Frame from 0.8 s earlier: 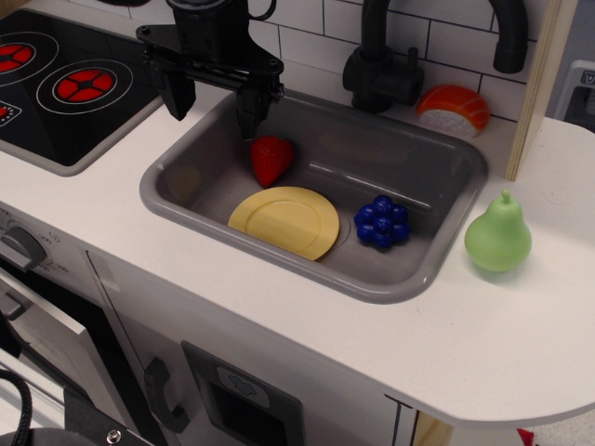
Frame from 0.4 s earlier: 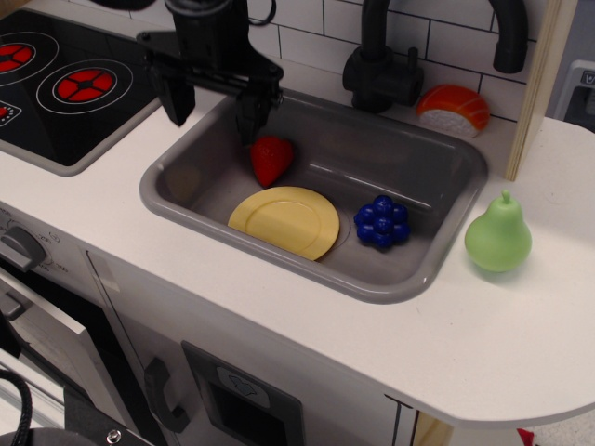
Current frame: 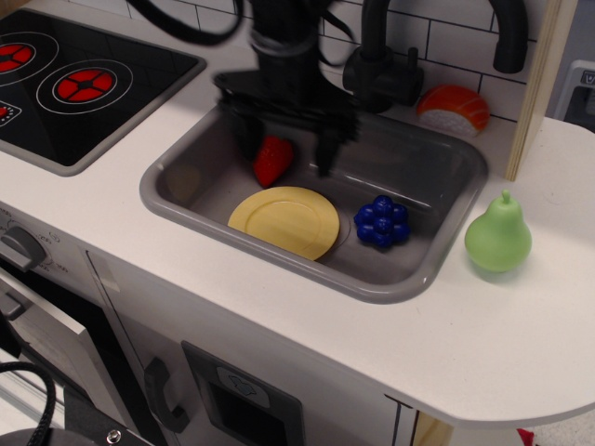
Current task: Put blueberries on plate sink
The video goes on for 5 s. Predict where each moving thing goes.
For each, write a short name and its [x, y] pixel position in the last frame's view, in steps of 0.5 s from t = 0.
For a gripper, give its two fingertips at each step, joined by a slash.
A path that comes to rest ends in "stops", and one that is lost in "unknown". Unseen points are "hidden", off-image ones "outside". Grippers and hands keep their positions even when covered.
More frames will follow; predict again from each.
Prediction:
blue toy blueberries: [381, 222] [381, 222] [382, 222] [383, 222] [384, 221] [388, 220] [371, 192] [328, 181] [283, 195] [273, 202] [273, 206]
black robot gripper: [250, 159]/[323, 177] [290, 188]/[363, 202] [321, 209]/[392, 219] [336, 218]/[406, 226] [352, 227]/[420, 233] [359, 224]/[419, 229] [341, 197]/[402, 199] [298, 185]/[358, 187] [255, 198]/[311, 203] [244, 205]/[302, 212] [247, 202]/[311, 208]

